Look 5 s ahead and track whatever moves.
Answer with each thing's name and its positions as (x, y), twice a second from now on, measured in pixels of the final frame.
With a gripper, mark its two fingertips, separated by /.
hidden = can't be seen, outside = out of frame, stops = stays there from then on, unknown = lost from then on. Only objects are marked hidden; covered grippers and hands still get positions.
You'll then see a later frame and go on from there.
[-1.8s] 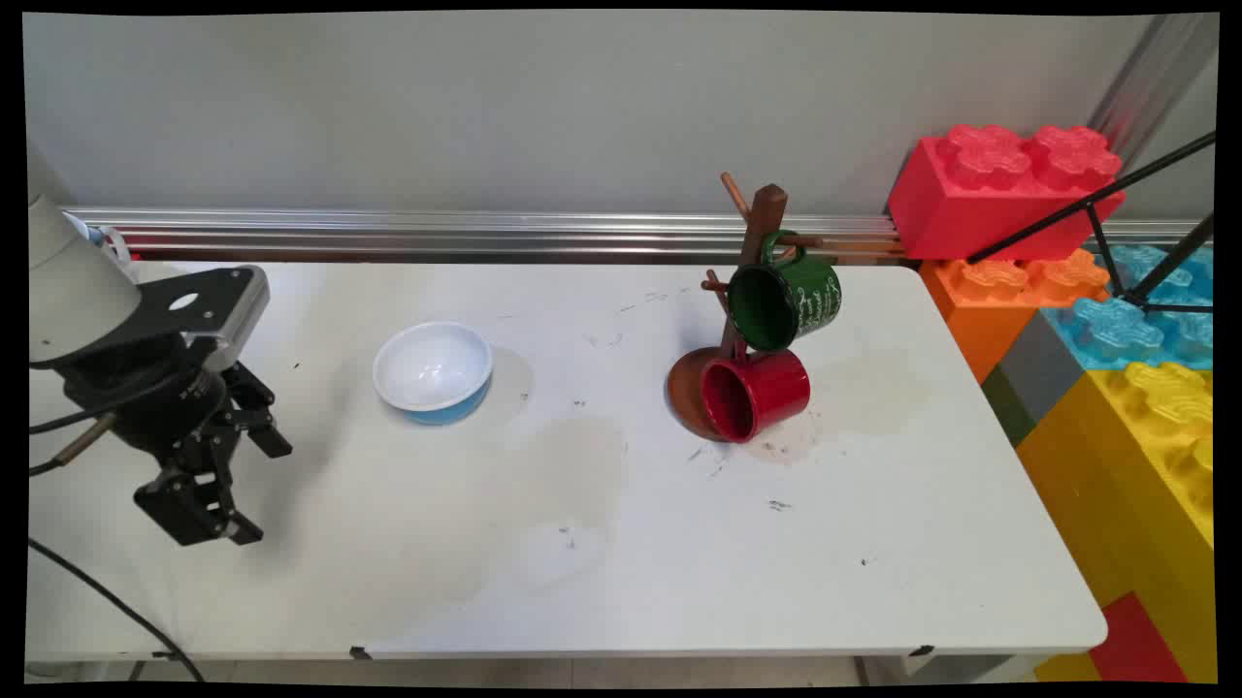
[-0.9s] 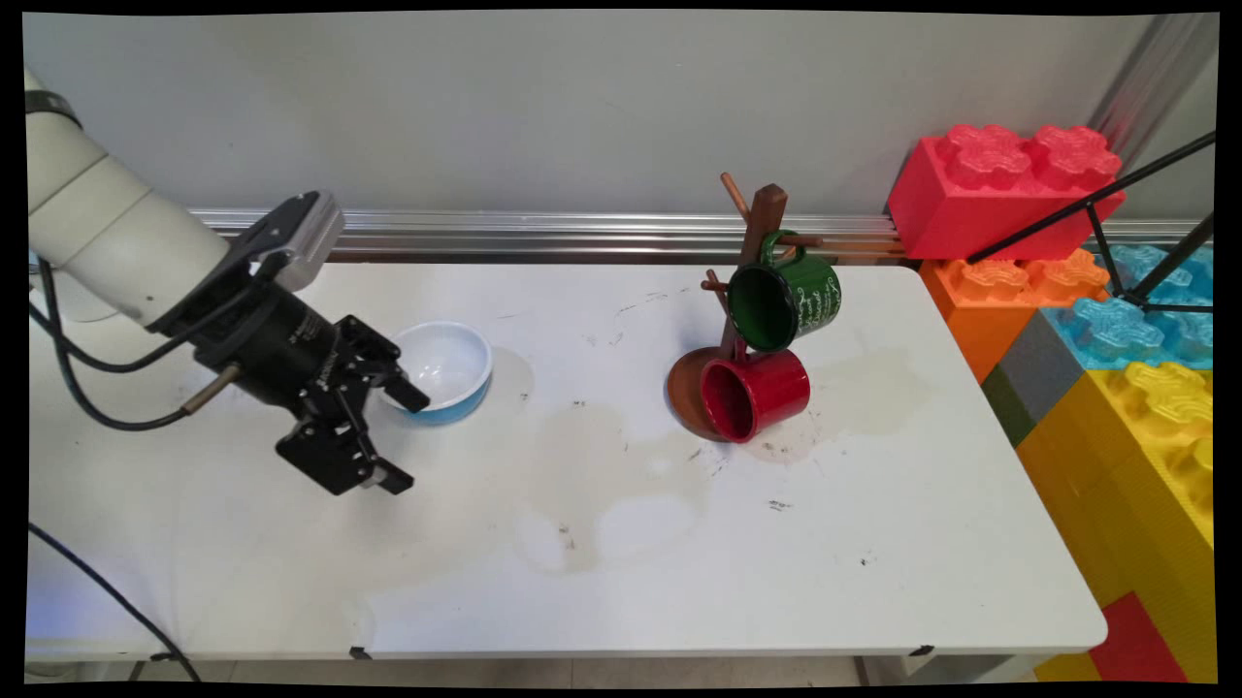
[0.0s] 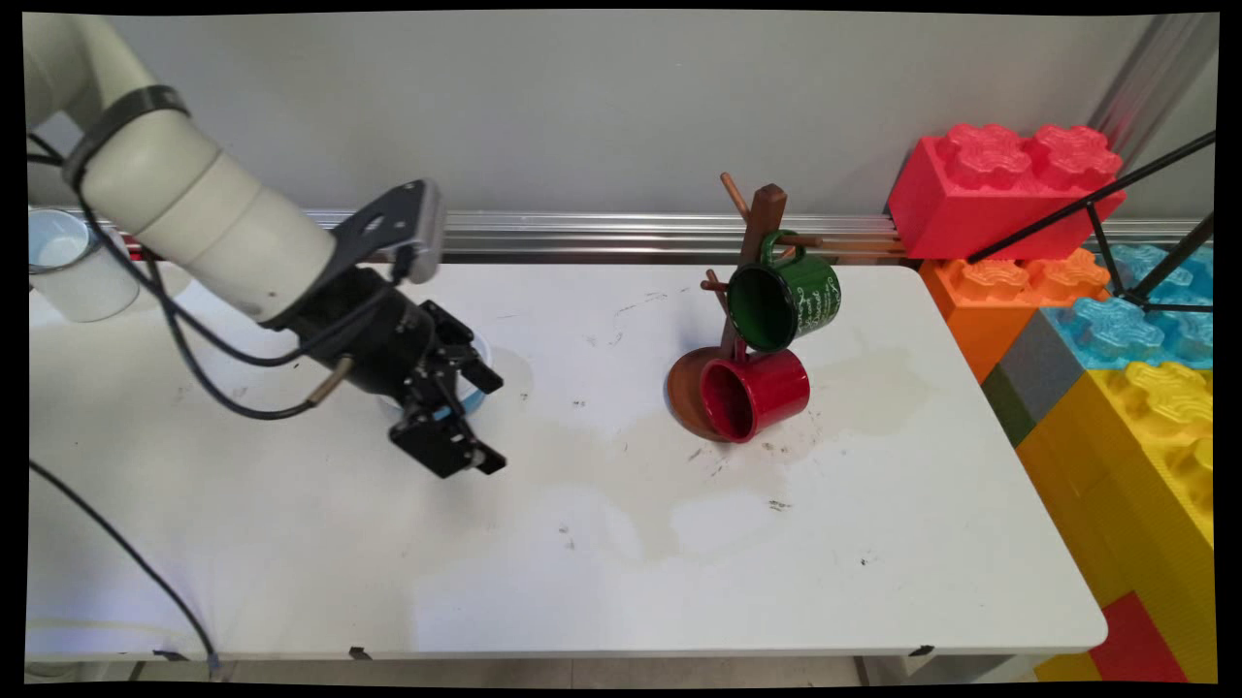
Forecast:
black robot gripper: (497, 465)/(497, 384) (555, 458)/(538, 389) (615, 454)/(586, 394) (665, 449)/(637, 390) (712, 414)/(679, 364) (758, 388)/(719, 343) (790, 372)/(751, 328) (815, 359)/(773, 316) (840, 347)/(794, 304) (857, 338)/(808, 294) (867, 331)/(816, 287)

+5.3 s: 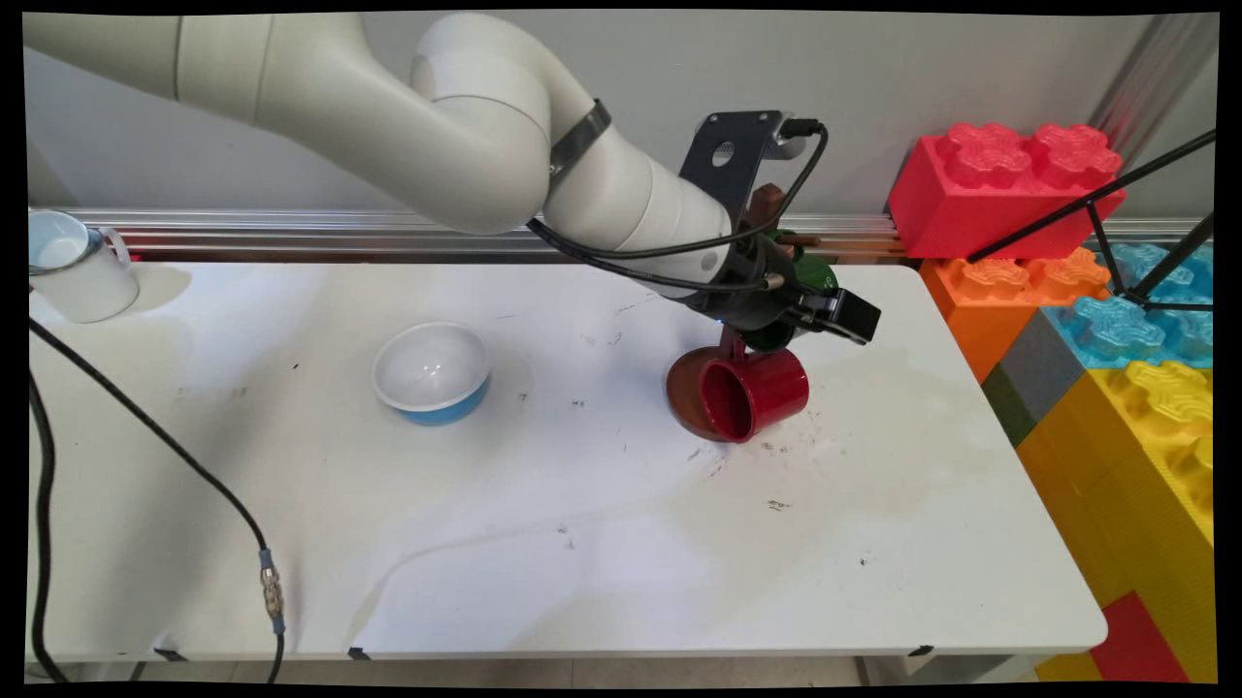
green mug with white lettering: (784, 301) (784, 301) (788, 299) (799, 299) (813, 300) (827, 300) (854, 301) (861, 319) (768, 362) (670, 404) (593, 388)
black robot gripper: (869, 326)/(819, 283) (864, 320)/(817, 283) (846, 308)/(817, 285) (851, 304)/(827, 284) (866, 303)/(841, 284) (881, 302)/(856, 283) (913, 305)/(886, 285) (917, 328)/(890, 305) (810, 383)/(787, 354) (699, 438)/(681, 404) (600, 429)/(591, 394)

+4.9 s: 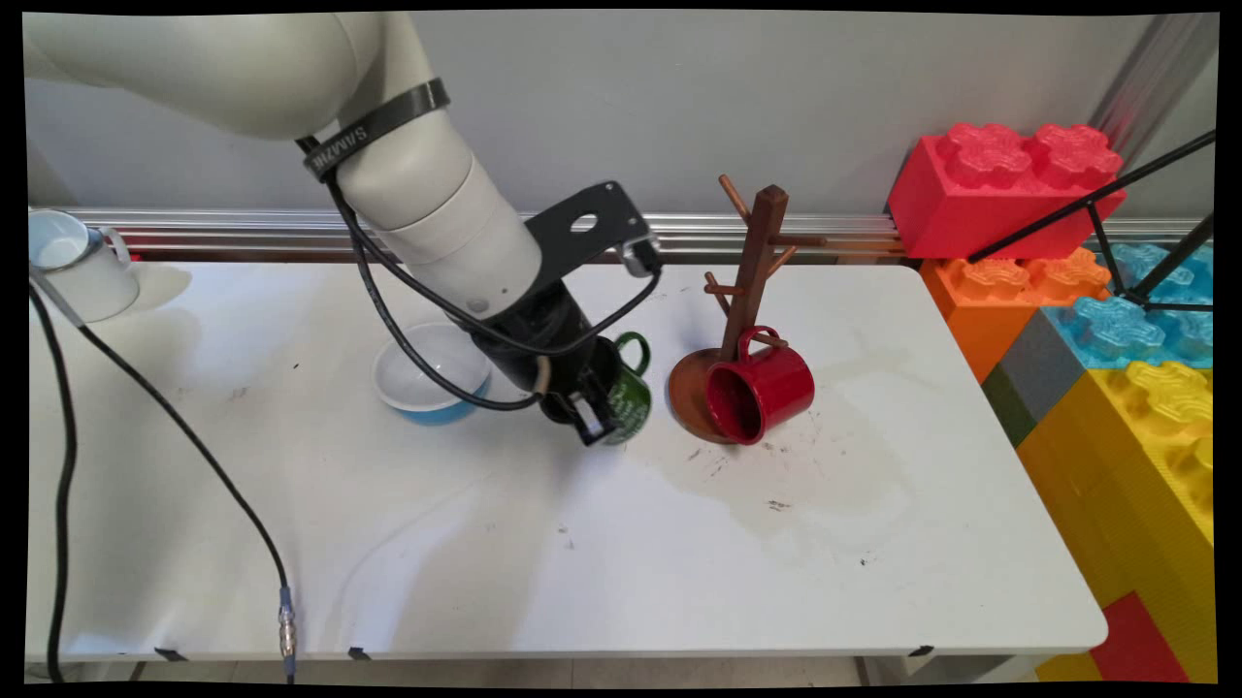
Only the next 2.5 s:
green mug with white lettering: (596, 392) (575, 367) (571, 367) (572, 373) stops
black robot gripper: (605, 432)/(596, 397) (562, 410)/(562, 375) (551, 410)/(556, 374) (554, 417)/(560, 379) (564, 429)/(568, 374) (571, 436)/(572, 366)

